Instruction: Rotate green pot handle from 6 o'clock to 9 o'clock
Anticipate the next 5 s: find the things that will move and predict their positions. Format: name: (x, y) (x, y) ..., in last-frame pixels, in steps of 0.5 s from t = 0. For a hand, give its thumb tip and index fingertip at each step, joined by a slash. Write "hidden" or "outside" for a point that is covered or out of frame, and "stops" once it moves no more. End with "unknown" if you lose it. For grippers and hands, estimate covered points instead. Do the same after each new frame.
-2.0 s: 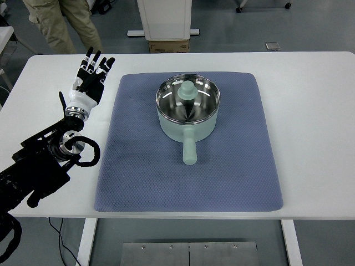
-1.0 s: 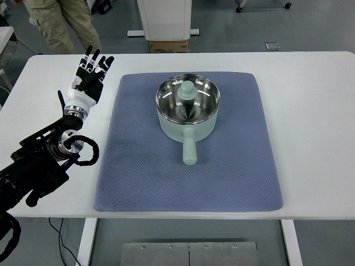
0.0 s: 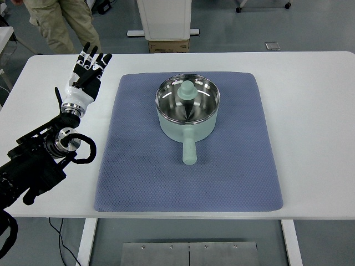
black and white robot hand: (110, 55)/(88, 43) (110, 52)/(89, 38) (118, 42)/(99, 7) (127, 32)/(111, 0) (143, 37)/(135, 0) (165, 60)/(175, 0) (178, 95)/(210, 28) (186, 131)/(239, 66) (188, 164)/(251, 118) (181, 180)/(243, 148) (170, 183)/(230, 159)

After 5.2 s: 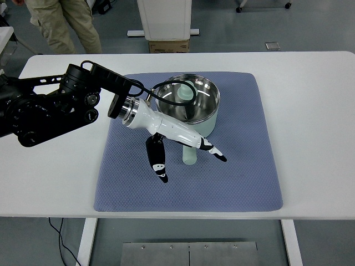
green pot with lid: (188, 112) (188, 112) (187, 112) (186, 112) (184, 112) (182, 111) (179, 109) (176, 108) (174, 106) stops
black and white robot hand: (166, 182)/(226, 161) (155, 180)/(214, 164) (156, 182)/(214, 169) (145, 180)/(202, 171) (135, 172)/(191, 167) (123, 164)/(178, 161) (111, 155)/(165, 155) (100, 146)/(154, 148) (90, 138)/(143, 141) (82, 132)/(133, 135) (90, 142)/(142, 146)
bystander's hand: (24, 2)/(21, 5) (23, 2)/(20, 5) (24, 2)/(21, 5) (25, 2)/(22, 5) (24, 2)/(21, 5) outside outside (110, 1)/(106, 4) (56, 7)/(53, 12) (15, 14)/(14, 20) (40, 17)/(37, 23)

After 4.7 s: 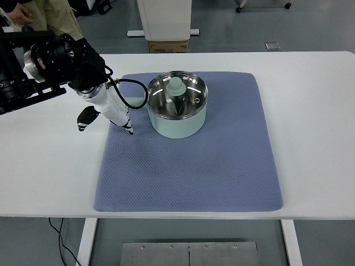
black and white robot hand: (81, 130)/(132, 134) (95, 148)/(148, 152) (145, 132)/(192, 107) (194, 117)/(237, 63) (179, 56)/(188, 8) (146, 26)/(131, 0) (125, 28)/(103, 1) (120, 38)/(97, 17) (118, 45)/(94, 31) (118, 49)/(94, 35) (120, 50)/(97, 36)
bystander's hand: (31, 15)/(32, 22) (45, 19)/(40, 24) (40, 19)/(37, 25) (34, 18)/(35, 25) (45, 15)/(46, 23) (59, 15)/(57, 21) (47, 19)/(47, 25) (54, 21)/(55, 27) (64, 24)/(66, 31) (56, 39)/(57, 44) (52, 33)/(54, 39)

